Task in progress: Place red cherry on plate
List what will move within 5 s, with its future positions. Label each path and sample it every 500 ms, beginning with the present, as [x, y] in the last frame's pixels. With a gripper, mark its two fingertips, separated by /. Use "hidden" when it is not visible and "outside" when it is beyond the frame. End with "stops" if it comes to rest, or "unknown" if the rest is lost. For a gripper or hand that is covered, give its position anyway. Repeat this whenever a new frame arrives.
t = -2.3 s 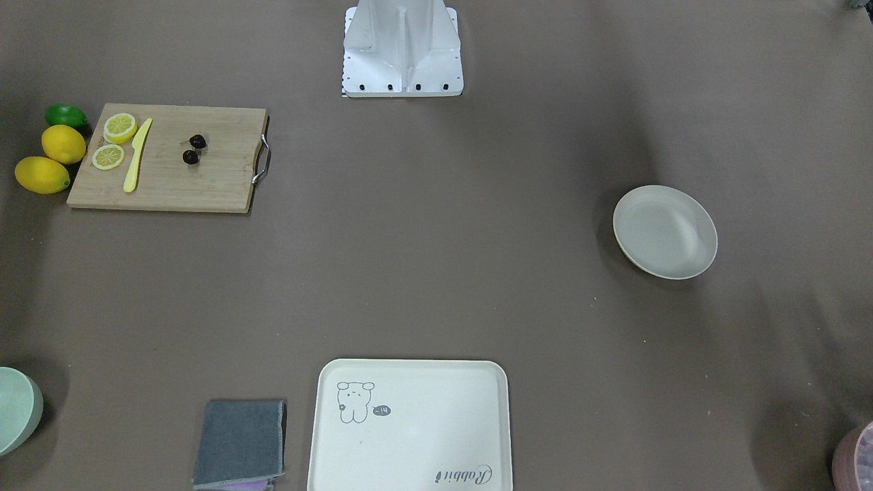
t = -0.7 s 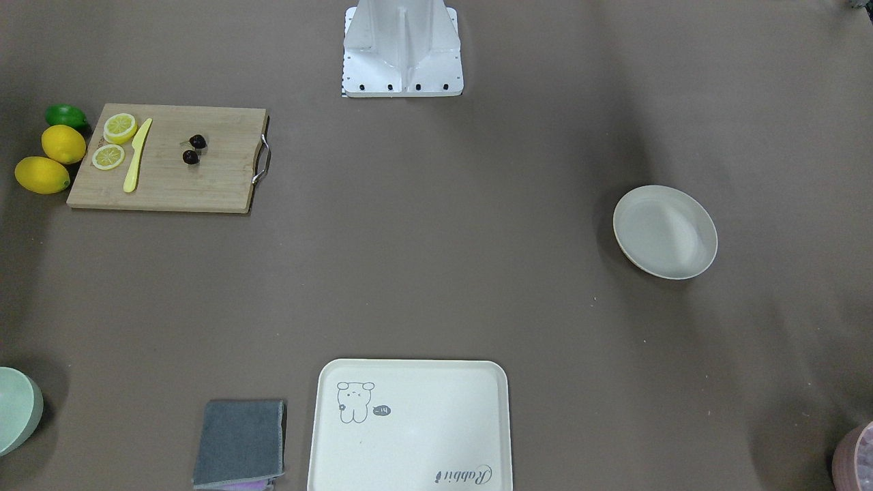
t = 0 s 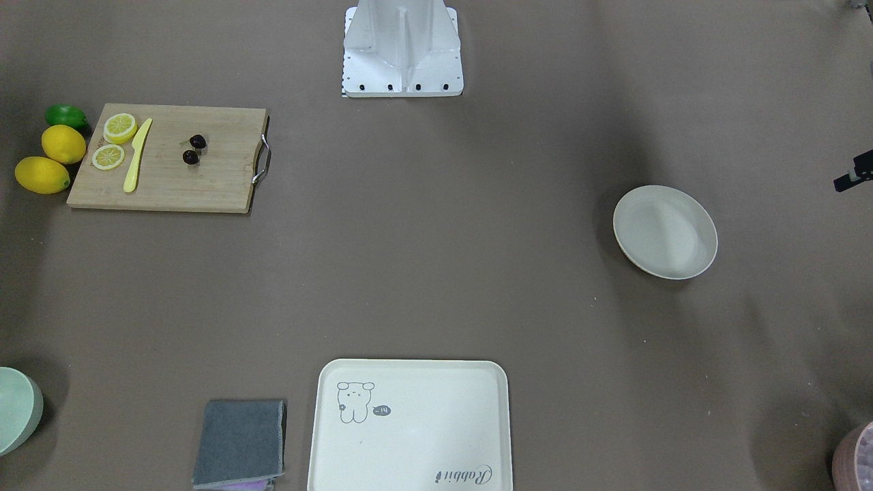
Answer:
round white plate: [664, 232] [664, 232] [664, 232] [664, 232] [664, 232] [664, 232] [664, 232] [658, 229] [651, 227] [638, 224] [585, 214]
robot's left gripper: outside/[835, 186] [818, 212]/[782, 195] [787, 234]/[752, 218] [762, 240]/[728, 226] [744, 241]/[709, 227] [738, 241]/[705, 229] [722, 242]/[695, 232] [704, 240]/[690, 235] [695, 236]/[694, 236] [689, 232]/[688, 232] [656, 223]/[655, 223]

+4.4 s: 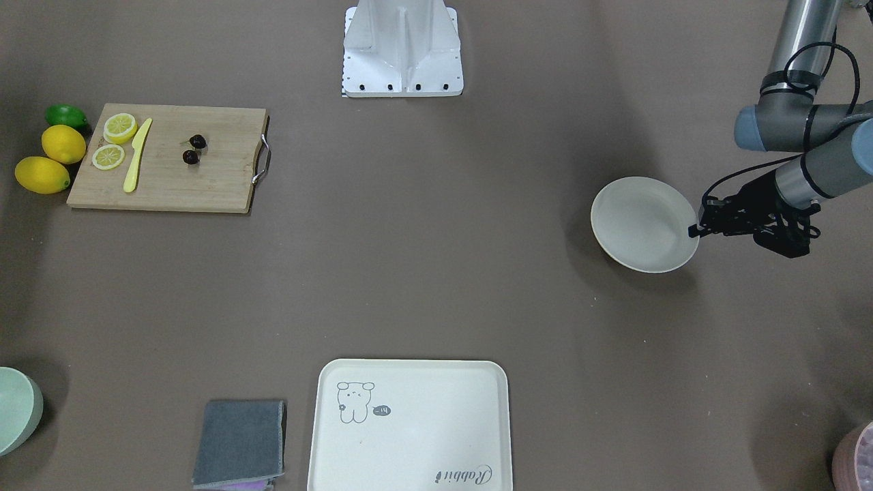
round white plate: [645, 225] [593, 215] [523, 207] [452, 210] [435, 226] [425, 235] stops
robot's left gripper: [691, 233]/[690, 233] [662, 225]/[661, 224] [579, 211]/[577, 211] [493, 208]/[491, 208] [475, 227]/[474, 227] [478, 237]/[476, 237] [474, 239]/[469, 238] [490, 238]/[451, 231] [528, 234]/[484, 228] [630, 232]/[587, 227] [773, 238]/[732, 232]

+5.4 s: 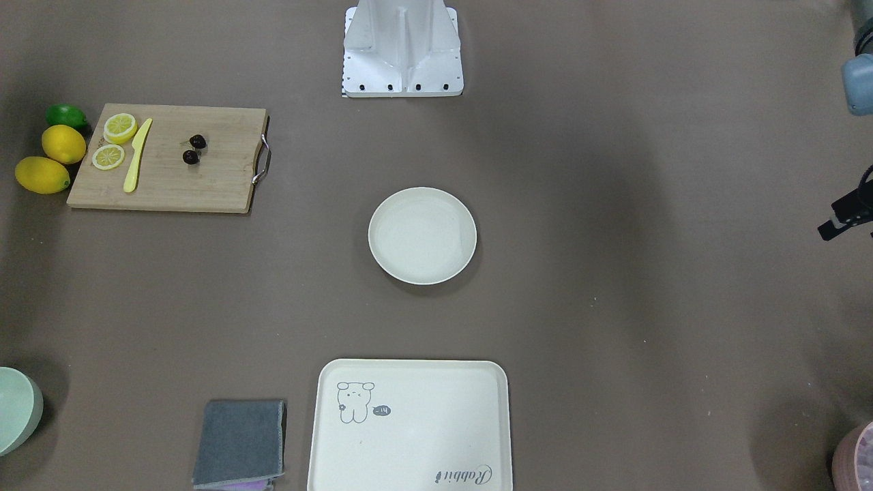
robot's left gripper: [871, 240]/[822, 234] outside/[850, 227] outside/[850, 225] outside/[851, 225] outside/[850, 223] outside/[851, 223] outside/[852, 224] outside/[853, 223] outside/[853, 222] outside/[851, 215] outside/[850, 209]
robot's right gripper: outside outside [110, 161]/[50, 165] [198, 151]/[144, 151] [200, 149]/[151, 148] [207, 154]/[159, 151] [211, 158]/[165, 156] [211, 160]/[170, 158] [210, 160]/[175, 159] [204, 161]/[183, 160] [200, 159]/[191, 159]

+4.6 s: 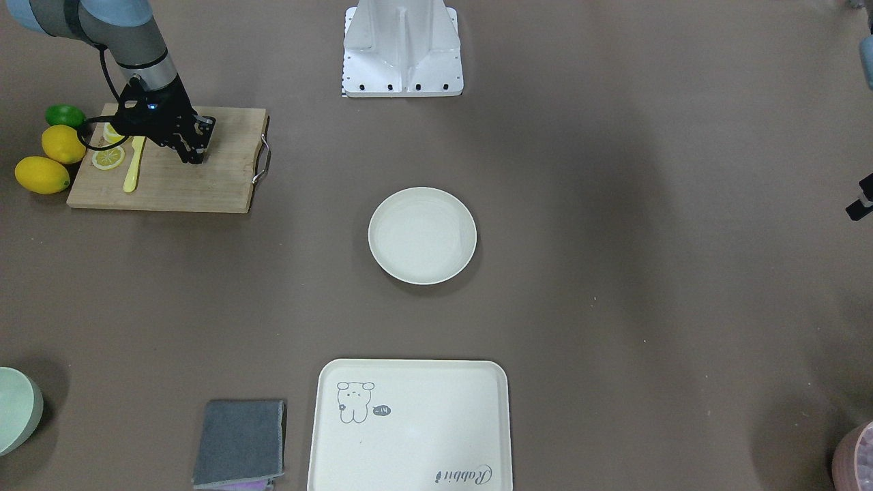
pair of dark red cherries: [195, 150] [190, 149] [185, 148] [220, 152] [270, 160] hidden hidden hidden [415, 214] stops
robot's left gripper: outside/[851, 215] outside/[850, 208] outside/[850, 207] outside/[849, 203] outside/[847, 193] outside/[846, 187] outside/[846, 184] outside/[845, 181] outside/[847, 176] outside/[851, 169] outside/[851, 168]
robot's right gripper: [202, 161]/[185, 160] [200, 158]/[191, 158] [183, 155]/[174, 155] [202, 156]/[190, 156] [272, 170]/[260, 170] [348, 197]/[337, 197] [385, 219]/[375, 218] [407, 222]/[398, 221] [417, 226]/[408, 226] [430, 227]/[403, 227] [448, 214]/[399, 216]

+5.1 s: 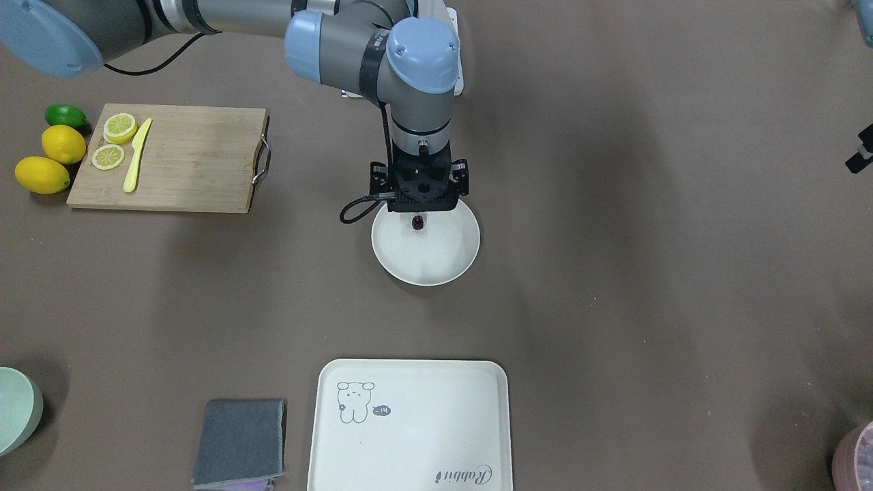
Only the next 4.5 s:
robot's left gripper: outside/[851, 168] outside/[850, 168] outside/[841, 168] outside/[847, 177] outside/[860, 179] outside outside outside outside outside
robot's right gripper: [442, 207]/[391, 209] [344, 191]/[284, 195] [170, 210]/[104, 213] outside outside outside outside outside outside outside

